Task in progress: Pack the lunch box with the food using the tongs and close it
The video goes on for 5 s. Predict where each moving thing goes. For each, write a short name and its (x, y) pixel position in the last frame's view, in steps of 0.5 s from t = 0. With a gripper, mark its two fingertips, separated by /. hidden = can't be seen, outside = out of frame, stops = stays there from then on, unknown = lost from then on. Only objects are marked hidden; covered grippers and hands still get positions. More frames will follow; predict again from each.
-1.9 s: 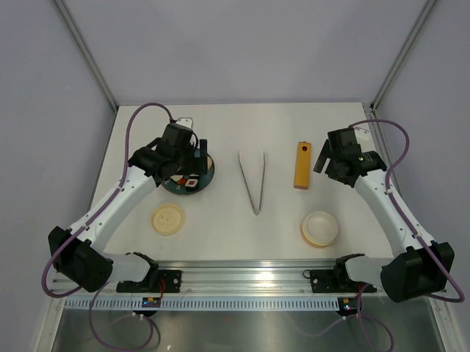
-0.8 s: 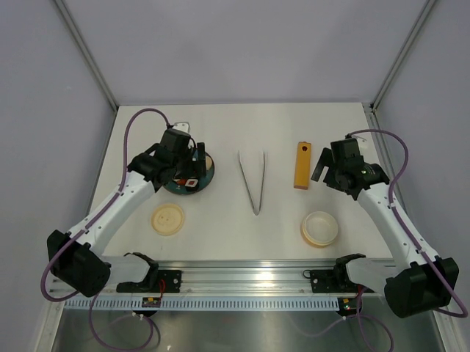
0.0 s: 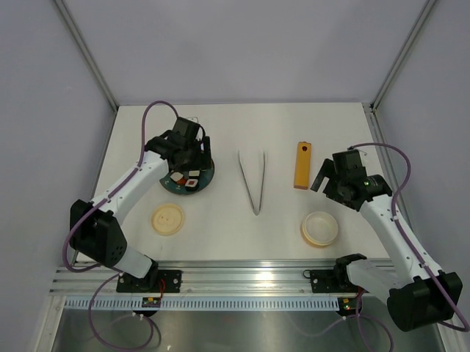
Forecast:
round yellow lunch box: (319, 229) (319, 229) (319, 229) (314, 220) (304, 201) (303, 197) (291, 197) (283, 197) stops
robot's left gripper: (189, 169)/(209, 166) (188, 171)/(210, 168) (189, 175)/(211, 172) (189, 177)/(211, 174) (190, 177)/(212, 175) (190, 178)/(213, 176) (189, 177)/(213, 174) (224, 173)/(249, 173) (240, 186)/(264, 187) (241, 190)/(264, 191) (230, 185)/(250, 187)
robot's right gripper: (316, 188)/(340, 199) (324, 206)/(344, 225) (332, 212)/(345, 236) (313, 215)/(324, 238) (295, 193)/(310, 212) (330, 189)/(344, 210) (308, 193)/(325, 211) (324, 187)/(341, 207) (329, 192)/(347, 212) (329, 196)/(346, 215) (327, 196)/(345, 216)

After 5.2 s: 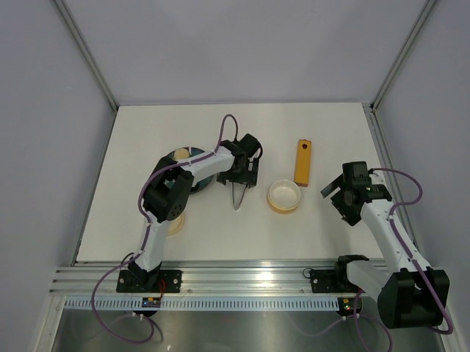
metal tongs: (241, 178) (240, 178) (234, 172) (232, 162) (219, 158) (206, 159) (198, 164) (194, 167) (192, 166) (191, 163) (203, 165)
round beige bun: hidden hidden hidden (205, 163) (205, 163) (205, 163) (205, 163) (205, 163) (204, 158) (203, 153) (218, 153)
robot's left gripper: (226, 184)/(249, 186) (233, 182)/(246, 184) (233, 176)/(236, 177) (226, 170)/(234, 173) (225, 171)/(233, 174) (190, 161)/(201, 162) (187, 170)/(201, 170) (187, 172)/(200, 172) (191, 173)/(197, 173) (190, 171)/(195, 170) (191, 164)/(196, 163)
robot's right gripper: (326, 197)/(343, 217) (325, 199)/(343, 218) (326, 198)/(343, 218) (326, 197)/(344, 217) (326, 197)/(344, 216) (326, 194)/(345, 212) (325, 194)/(344, 212) (324, 195)/(344, 212) (324, 197)/(344, 214) (309, 199)/(329, 214) (290, 196)/(310, 209)

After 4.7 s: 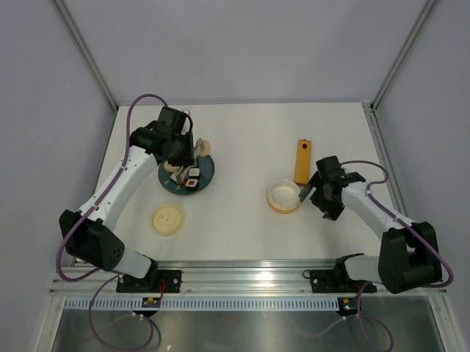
round yellow lunch box: (283, 197) (275, 191) (266, 186) (262, 184) stops
metal tongs: (190, 161) (211, 168) (232, 175) (242, 181) (245, 188) (249, 181) (237, 173) (192, 169) stops
round beige bun: (203, 148) (228, 157) (252, 166) (260, 175) (258, 183) stops
robot's left gripper: (189, 164)/(194, 163) (194, 165)/(199, 165) (229, 177)/(234, 178) (242, 185)/(247, 187) (241, 189)/(246, 192) (239, 184)/(253, 190) (238, 171)/(251, 176) (182, 174)/(196, 173) (179, 175)/(192, 174) (180, 175)/(193, 173) (183, 174)/(192, 172)
robot's right gripper: (303, 201)/(323, 215) (279, 190)/(299, 203) (305, 184)/(324, 200) (322, 195)/(342, 214) (322, 199)/(342, 217) (322, 199)/(342, 217) (322, 199)/(342, 217) (320, 199)/(341, 216) (319, 199)/(339, 215) stops

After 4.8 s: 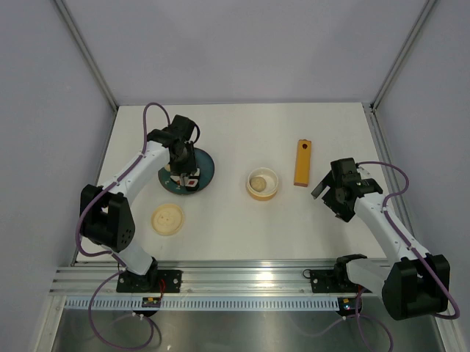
metal tongs: (185, 170) (200, 174) (215, 177) (231, 180) (246, 184) (250, 186) (249, 185) (249, 184) (248, 185) (248, 189) (248, 216)
robot's left gripper: (183, 175)/(192, 173) (182, 167)/(191, 165) (190, 166)/(199, 164) (234, 187)/(242, 186) (246, 188)/(253, 187) (246, 191)/(253, 189) (246, 189)/(252, 187) (244, 191)/(253, 188) (239, 194)/(253, 190) (232, 183)/(247, 181) (229, 184)/(243, 185)
robot's right gripper: (317, 198)/(337, 214) (317, 197)/(337, 214) (317, 197)/(337, 214) (316, 197)/(336, 214) (316, 197)/(336, 214) (317, 198)/(337, 215) (310, 195)/(330, 212) (304, 191)/(324, 207) stops

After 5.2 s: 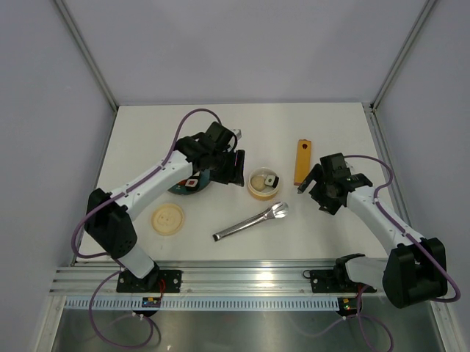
metal tongs: (251, 221) (255, 230) (258, 236) (258, 234) (261, 220) (251, 178) (232, 195) (219, 209) stops
robot's left gripper: (229, 183)/(243, 184) (229, 189)/(243, 194) (235, 216)/(247, 227) (241, 227)/(250, 235) (246, 225)/(247, 225) (237, 183)/(237, 183) (217, 199)/(217, 199) (209, 215)/(209, 215) (208, 212)/(209, 212) (202, 208)/(220, 212) (203, 215)/(227, 221)
robot's right gripper: (300, 192)/(320, 207) (301, 192)/(321, 208) (301, 192)/(321, 208) (302, 194)/(322, 210) (303, 195)/(323, 211) (306, 196)/(327, 212) (307, 197)/(328, 212) (306, 198)/(327, 214) (305, 199)/(326, 214) stops

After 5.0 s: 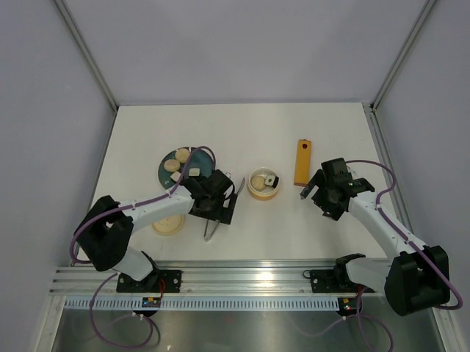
metal tongs: (220, 207) (220, 207) (218, 204) (218, 192) (222, 184) (236, 179) (248, 182) (257, 185) stops
robot's left gripper: (203, 215)/(227, 221) (206, 215)/(225, 219) (208, 211)/(225, 214) (214, 205)/(217, 205) (219, 189)/(227, 190) (231, 183)/(238, 185) (245, 188)/(256, 191) (250, 189)/(261, 193) (251, 191)/(261, 194) (252, 191)/(260, 193) (253, 187)/(260, 189)

